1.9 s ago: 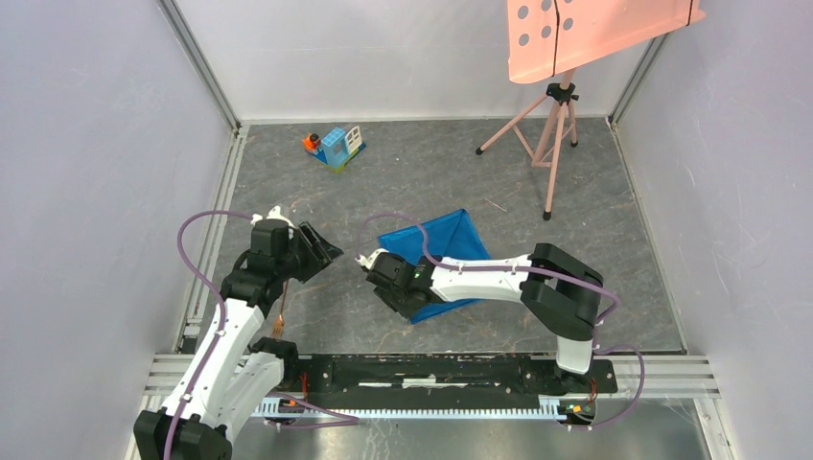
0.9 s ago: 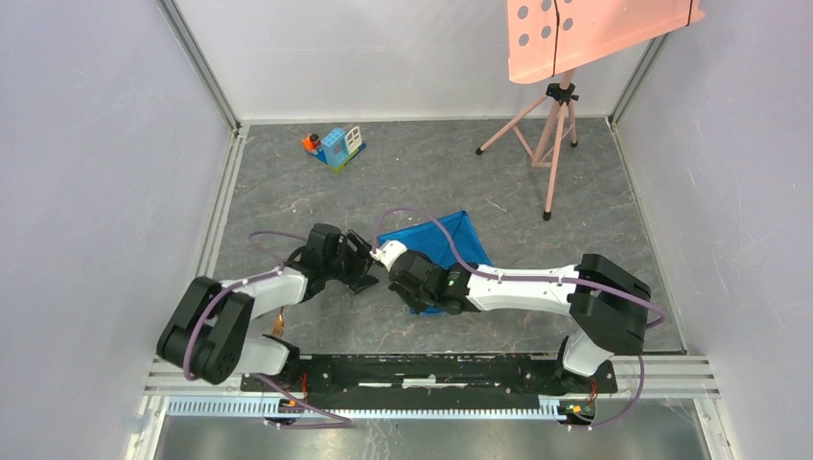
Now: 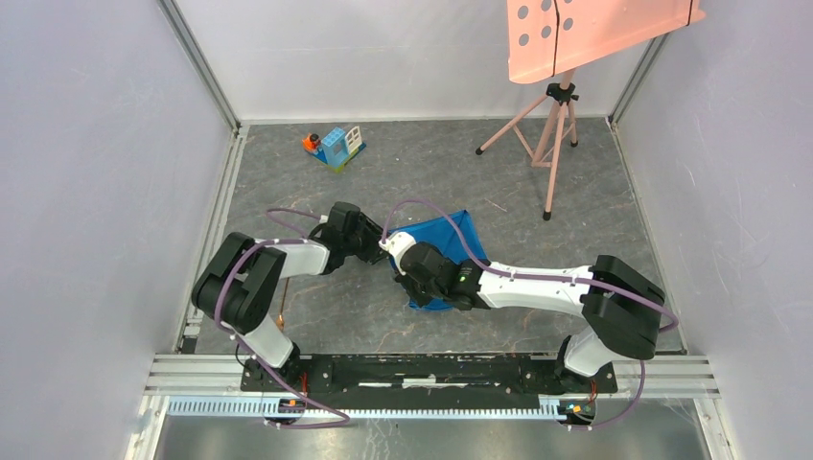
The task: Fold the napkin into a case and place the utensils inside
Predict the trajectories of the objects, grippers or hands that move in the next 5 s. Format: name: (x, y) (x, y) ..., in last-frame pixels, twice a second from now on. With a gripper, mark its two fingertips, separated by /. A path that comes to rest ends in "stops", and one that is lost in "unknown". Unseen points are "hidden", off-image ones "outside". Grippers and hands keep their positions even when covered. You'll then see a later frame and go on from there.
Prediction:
blue cloth napkin: (438, 259) (423, 259) (312, 271) (353, 286) (387, 277) (389, 276) (389, 276) (397, 279) (398, 280) stops
robot's left gripper: (390, 250)/(397, 239) (372, 244)/(372, 244) (281, 217)/(281, 217) (376, 236)/(376, 236) (421, 232)/(429, 232) (394, 242)/(415, 242) (359, 281)/(380, 279) (358, 280)/(379, 278) (359, 281)/(380, 278) (347, 275)/(369, 267) (331, 277)/(353, 264)
robot's right gripper: (409, 289)/(409, 289) (396, 293)/(396, 293) (307, 297)/(307, 297) (397, 288)/(397, 288) (438, 298)/(441, 296) (440, 301)/(454, 292) (430, 299)/(450, 290) (444, 298)/(444, 298) (441, 305)/(456, 297) (456, 299)/(458, 298) (453, 293)/(475, 276)

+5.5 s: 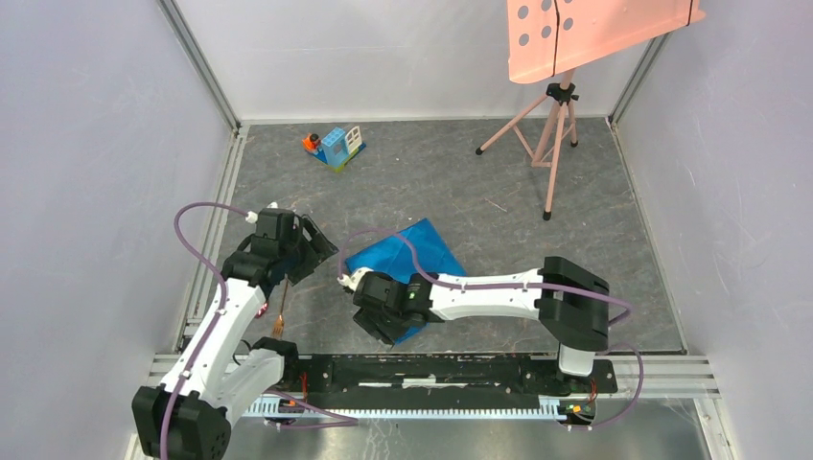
blue cloth napkin: (406, 276) (406, 276) (404, 276) (408, 271) (410, 270) (409, 276) (416, 281) (422, 282) (426, 282) stops
robot's left gripper: (312, 268)/(335, 249) (310, 270)/(333, 250) (309, 275)/(333, 253) (346, 290)/(365, 267) (359, 281)/(371, 263) (355, 264)/(355, 264) (362, 261)/(362, 261) (384, 255)/(384, 255) (397, 253)/(397, 253) stops
robot's right gripper: (383, 339)/(398, 320) (386, 344)/(401, 325) (395, 327)/(395, 327) (399, 314)/(399, 314) (401, 310)/(401, 310) (405, 322)/(405, 322) (414, 330)/(414, 330) (431, 327)/(431, 327) (436, 326)/(436, 326) (440, 317)/(458, 299) (442, 298)/(449, 293)

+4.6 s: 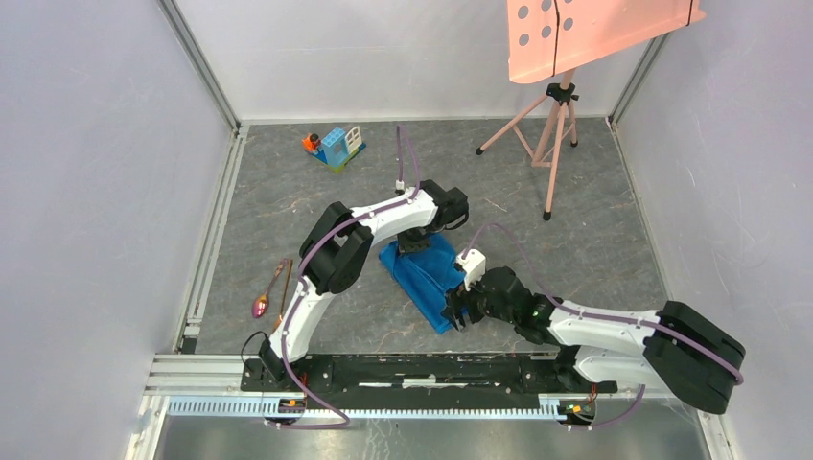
robot's left gripper: (399, 254)/(399, 254) (400, 254)/(400, 254) (401, 238)/(425, 235) (386, 255)/(386, 255) (401, 250)/(401, 250) (398, 251)/(398, 251) (399, 251)/(399, 251) (400, 251)/(400, 251) (400, 250)/(400, 250) (402, 252)/(403, 251) (410, 244)/(410, 244)
robot's right gripper: (441, 312)/(460, 293) (443, 295)/(444, 294) (446, 299)/(446, 299) (447, 298)/(447, 298) (447, 298)/(447, 298) (434, 287)/(444, 280) (399, 286)/(403, 282) (394, 292)/(401, 284) (417, 323)/(422, 314) (436, 338)/(440, 327) (438, 306)/(443, 302)

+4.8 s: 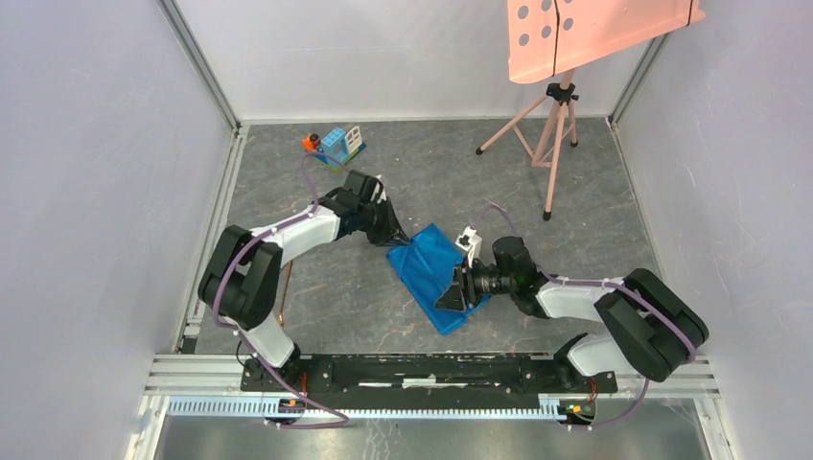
blue cloth napkin: (438, 278) (436, 277) (428, 269) (432, 269) (430, 278) (423, 288) stops
robot's left gripper: (408, 242)/(408, 242) (407, 248)/(407, 248) (404, 239)/(409, 237) (397, 228)/(412, 227) (399, 281)/(413, 282) (424, 318)/(447, 325) (441, 323)/(463, 334) (441, 328)/(455, 336) (439, 326)/(439, 326) stops
robot's right gripper: (435, 305)/(440, 299) (440, 306)/(444, 302) (412, 312)/(416, 309) (461, 266)/(476, 262) (462, 299)/(464, 299) (478, 279)/(502, 278) (494, 278)/(519, 278) (490, 279)/(513, 279) (468, 287)/(485, 285) (446, 291)/(458, 298) (444, 288)/(452, 294)

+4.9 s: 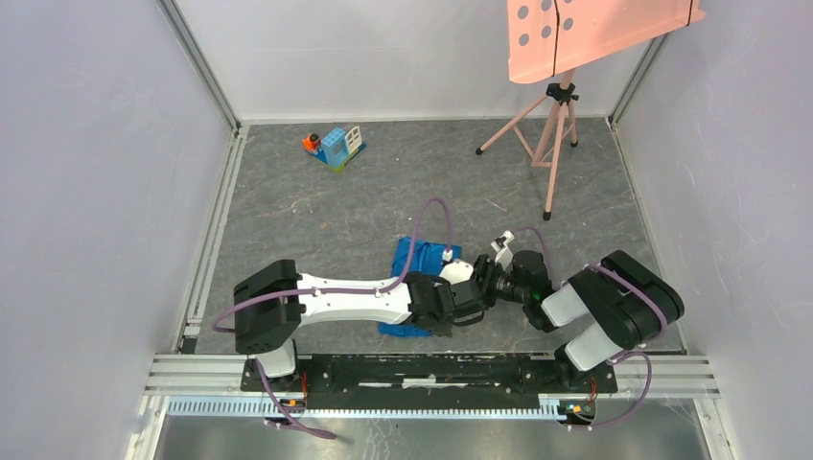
blue cloth napkin: (420, 287) (420, 288) (420, 289) (419, 289) (419, 284) (415, 277) (411, 277) (408, 275) stops
robot's left gripper: (439, 325)/(439, 325) (437, 326)/(437, 326) (440, 327)/(440, 327) (431, 295)/(443, 297) (412, 256)/(412, 256) (422, 253)/(422, 253) (422, 255)/(422, 255) (395, 248)/(409, 245) (393, 274)/(394, 274) (401, 271)/(401, 271) (389, 278)/(396, 277)
robot's right gripper: (444, 288)/(452, 295) (445, 279)/(450, 283) (447, 279)/(447, 279) (445, 275)/(445, 275) (445, 270)/(445, 270) (434, 260)/(434, 260) (420, 260)/(420, 260) (421, 260)/(421, 260) (415, 256)/(415, 256) (400, 259)/(400, 259) (401, 261)/(401, 261)

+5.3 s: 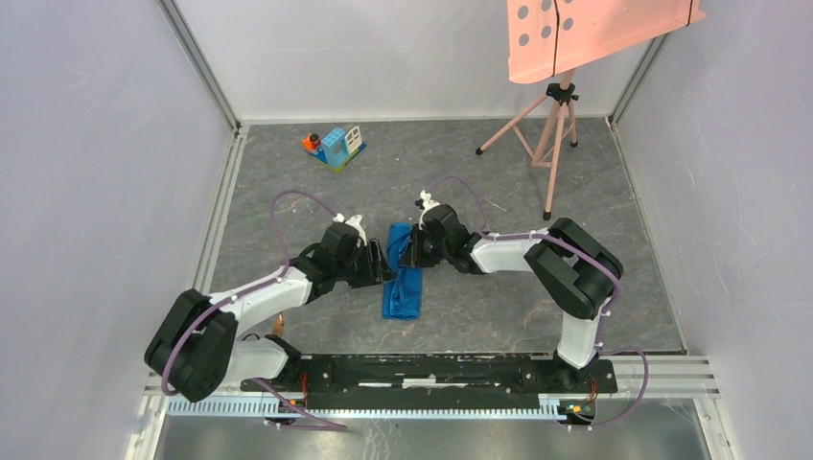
robot's left gripper: (379, 279)/(395, 276) (386, 277)/(402, 275) (389, 276)/(394, 275) (390, 276)/(393, 275) (394, 275)/(397, 275) (398, 263)/(401, 262) (412, 252)/(412, 252) (403, 234)/(403, 234) (408, 231)/(408, 231) (404, 231)/(405, 231) (372, 214)/(381, 212)
robot's right gripper: (401, 261)/(401, 261) (396, 261)/(396, 261) (392, 260)/(400, 259) (403, 282)/(413, 278) (401, 301)/(404, 299) (404, 302)/(405, 301) (405, 302)/(406, 301) (408, 302)/(408, 302) (398, 291)/(401, 290) (408, 302)/(411, 300) (397, 276)/(412, 260)

